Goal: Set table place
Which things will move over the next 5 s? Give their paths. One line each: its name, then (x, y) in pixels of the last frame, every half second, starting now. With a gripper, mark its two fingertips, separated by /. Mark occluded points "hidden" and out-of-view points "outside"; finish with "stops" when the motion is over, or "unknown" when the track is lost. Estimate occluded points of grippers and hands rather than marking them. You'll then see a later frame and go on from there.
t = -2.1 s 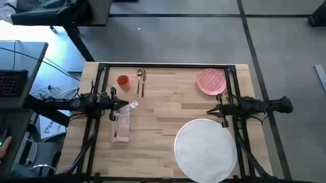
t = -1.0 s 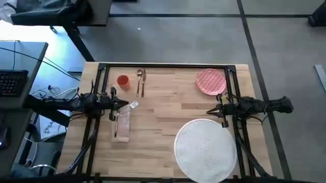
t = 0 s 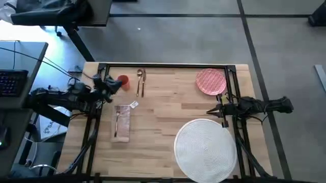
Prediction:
silver fork: (117, 122) (117, 122) (117, 122) (117, 122) (117, 122) (121, 121) (138, 113) (160, 91) (155, 87) (153, 85) (152, 85)
left gripper: (122, 83)/(121, 81) (120, 102)/(124, 102) (115, 120)/(122, 121) (114, 120)/(120, 121) (115, 120)/(119, 120) (119, 120)/(122, 120) (137, 111)/(139, 111) (159, 88)/(161, 88) (154, 85)/(156, 85) (152, 84)/(154, 84) (150, 82)/(153, 82)

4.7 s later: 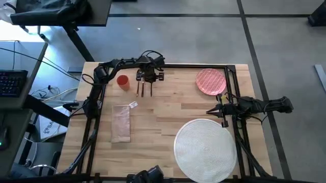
pink cloth napkin: (121, 124) (121, 124) (121, 124) (121, 124) (121, 124) (121, 124) (130, 124) (140, 125) (145, 126) stops
left gripper: (151, 84)/(153, 84) (149, 81)/(154, 81) (141, 103)/(146, 105) (130, 123)/(136, 125) (125, 134)/(130, 138) (124, 133)/(128, 136) (127, 133)/(130, 136) (130, 133)/(132, 135) (132, 133)/(133, 135) (132, 133)/(134, 136) (133, 133)/(136, 136)

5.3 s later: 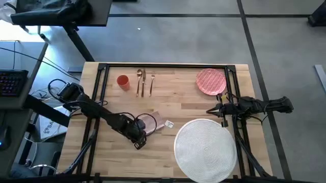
pink cloth napkin: (146, 126) (146, 126) (146, 126) (146, 126) (146, 126) (147, 127) (148, 128) (150, 129) (154, 133) stops
left gripper: (133, 132)/(138, 137) (135, 132)/(141, 137) (137, 132)/(142, 137) (137, 130)/(142, 134) (139, 131)/(142, 134) (141, 131)/(143, 134) (143, 132)/(144, 134) (146, 130)/(147, 131) (147, 130)/(148, 131) (141, 129)/(144, 130) (138, 128)/(142, 129)
right gripper: (206, 111)/(206, 113) (206, 111)/(206, 113) (206, 111)/(206, 113) (206, 111)/(206, 113) (206, 111)/(206, 113) (206, 111)/(206, 113) (206, 111)/(206, 113) (206, 111)/(206, 113) (206, 111)/(206, 113) (205, 109)/(205, 110) (198, 112)/(198, 113)

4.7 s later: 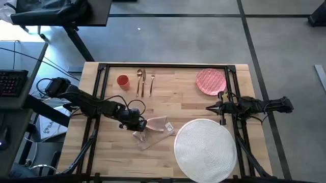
pink cloth napkin: (153, 132) (153, 132) (153, 132) (153, 132) (153, 132) (154, 132) (154, 133) (154, 133) (156, 133) (163, 130) (157, 123)
left gripper: (140, 129)/(144, 131) (136, 127)/(141, 128) (133, 126)/(138, 124) (130, 130)/(134, 127) (133, 136)/(136, 132) (141, 139)/(144, 135) (144, 143)/(146, 140) (146, 145)/(148, 143) (148, 139)/(149, 138) (151, 123)/(152, 122) (151, 111)/(151, 110)
right gripper: (205, 108)/(205, 109) (193, 114)/(193, 116) (180, 121)/(180, 122) (161, 124)/(161, 127) (151, 125)/(151, 129) (159, 125)/(159, 129) (165, 125)/(165, 128) (170, 125)/(170, 127) (172, 124)/(172, 125) (177, 118)/(177, 120) (173, 118)/(173, 120)

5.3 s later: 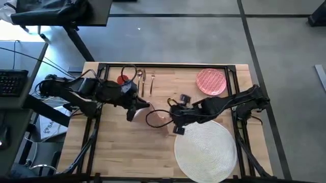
pink cloth napkin: (152, 119) (149, 121) (147, 122) (145, 123) (147, 113) (149, 104) (143, 108) (135, 116) (130, 118) (134, 117) (137, 124)
left gripper: (150, 106)/(150, 105) (140, 112)/(140, 111) (134, 118)/(134, 117) (132, 124)/(132, 123) (129, 109)/(129, 108) (126, 95)/(126, 94) (125, 97)/(125, 96) (124, 102)/(124, 101) (123, 106)/(123, 105) (121, 109)/(121, 107) (118, 110)/(118, 109)
right gripper: (170, 118)/(170, 120) (165, 124)/(167, 129) (159, 119)/(159, 124) (153, 123)/(153, 125) (162, 111)/(162, 113) (172, 99)/(172, 101) (165, 105)/(165, 107) (154, 116)/(154, 118) (144, 113)/(143, 115) (147, 103)/(146, 106) (154, 109)/(154, 114)

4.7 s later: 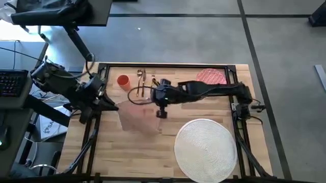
pink cloth napkin: (139, 116) (136, 129) (135, 128) (134, 126) (132, 122) (141, 111) (137, 120) (133, 129) (131, 137) stops
left gripper: (119, 110)/(119, 108) (117, 111)/(117, 109) (117, 111)/(117, 110) (117, 112)/(117, 110) (116, 114)/(116, 112) (115, 111)/(115, 109) (116, 111)/(116, 109) (118, 111)/(118, 109) (118, 114)/(118, 113) (115, 126)/(115, 124) (113, 117)/(114, 115)
right gripper: (152, 100)/(152, 103) (155, 115)/(155, 121) (153, 129)/(152, 134) (150, 138)/(148, 143) (144, 130)/(143, 132) (161, 105)/(160, 107) (163, 109)/(161, 113) (164, 113)/(162, 118) (160, 115)/(159, 122) (140, 121)/(139, 127) (141, 125)/(140, 129)

